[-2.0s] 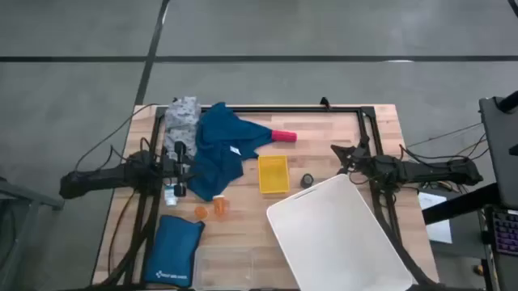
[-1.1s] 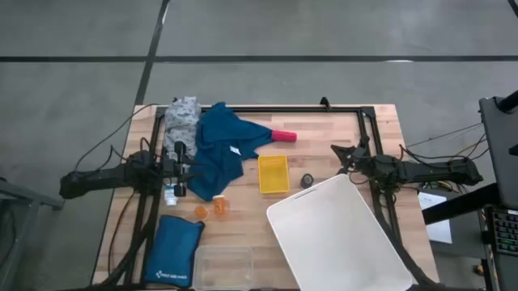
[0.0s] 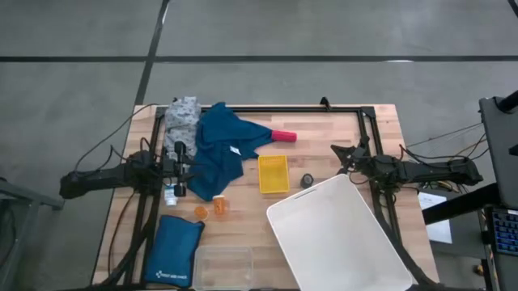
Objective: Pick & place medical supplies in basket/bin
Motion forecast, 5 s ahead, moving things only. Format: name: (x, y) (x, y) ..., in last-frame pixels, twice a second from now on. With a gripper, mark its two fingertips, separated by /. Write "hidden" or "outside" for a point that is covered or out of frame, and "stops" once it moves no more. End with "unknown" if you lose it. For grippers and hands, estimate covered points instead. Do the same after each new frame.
robot's right gripper: (331, 146)/(331, 146) (331, 146)/(331, 146) (331, 146)/(331, 146) (329, 147)/(329, 147) (332, 142)/(332, 142) (336, 136)/(336, 136) (326, 141)/(326, 141) (322, 140)/(322, 140) (314, 144)/(314, 144) (308, 161)/(308, 161) (303, 166)/(309, 165)

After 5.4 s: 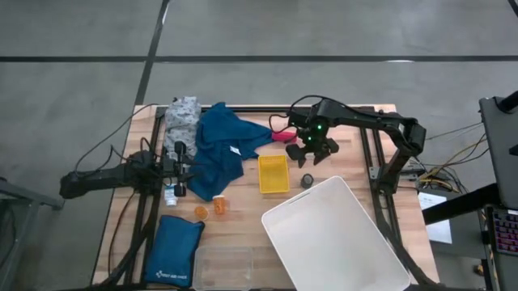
robot's right gripper: (300, 168)/(313, 166) (301, 168)/(315, 165) (298, 168)/(311, 164) (298, 174)/(311, 168) (294, 174)/(306, 165) (298, 180)/(309, 171) (298, 180)/(309, 171) (300, 183)/(311, 174) (301, 184)/(311, 175) (301, 182)/(308, 176) (301, 181)/(307, 176)

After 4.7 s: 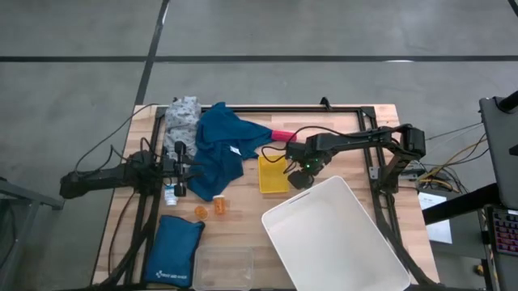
robot's right gripper: (301, 182)/(308, 176) (298, 179)/(304, 174) (299, 172)/(305, 165) (295, 161)/(301, 154) (287, 161)/(293, 154) (272, 157)/(278, 151) (266, 163)/(272, 157) (265, 166)/(271, 161) (263, 167)/(269, 161) (261, 169)/(271, 160) (262, 160)/(271, 151)

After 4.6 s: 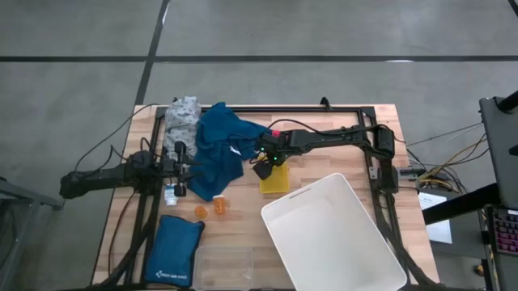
large white bin: (333, 243) (333, 243) (333, 243) (333, 243) (333, 243) (334, 242) (335, 240) (337, 236) (339, 232) (340, 228) (341, 227)
robot's right gripper: (261, 168)/(271, 160) (262, 157)/(272, 148) (266, 148)/(276, 139) (268, 150)/(278, 140) (268, 151)/(278, 141) (269, 149)/(279, 138) (271, 147)/(279, 136) (274, 144)/(282, 132) stops

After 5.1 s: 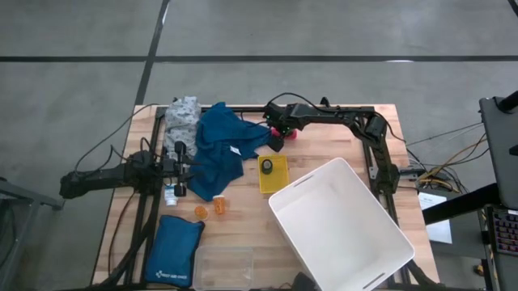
pink bandage roll: (284, 133) (284, 133) (282, 135) (280, 137) (274, 141) (272, 147) (276, 148) (278, 152) (278, 159) (278, 167) (276, 172)
robot's right gripper: (275, 142)/(283, 132) (277, 139)/(282, 133) (277, 139)/(281, 133) (275, 141)/(279, 135) (268, 145)/(272, 139) (266, 150)/(271, 145) (267, 149)/(274, 144) (277, 152)/(282, 145) (279, 161)/(280, 152) (275, 173)/(276, 163) (274, 179)/(274, 171)

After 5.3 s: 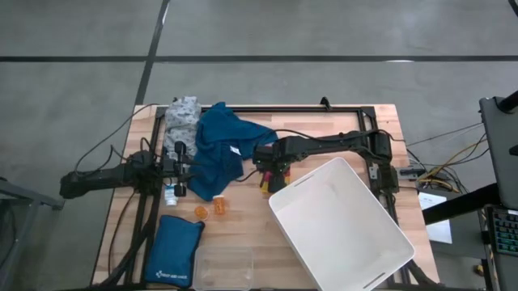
robot's right gripper: (273, 180)/(273, 171) (271, 181)/(273, 171) (271, 182)/(273, 170) (273, 180)/(275, 168) (274, 178)/(275, 169) (272, 164)/(274, 154) (273, 154)/(279, 145) (283, 156)/(288, 143) (308, 139)/(314, 127) (334, 135)/(343, 124) (345, 143)/(355, 135)

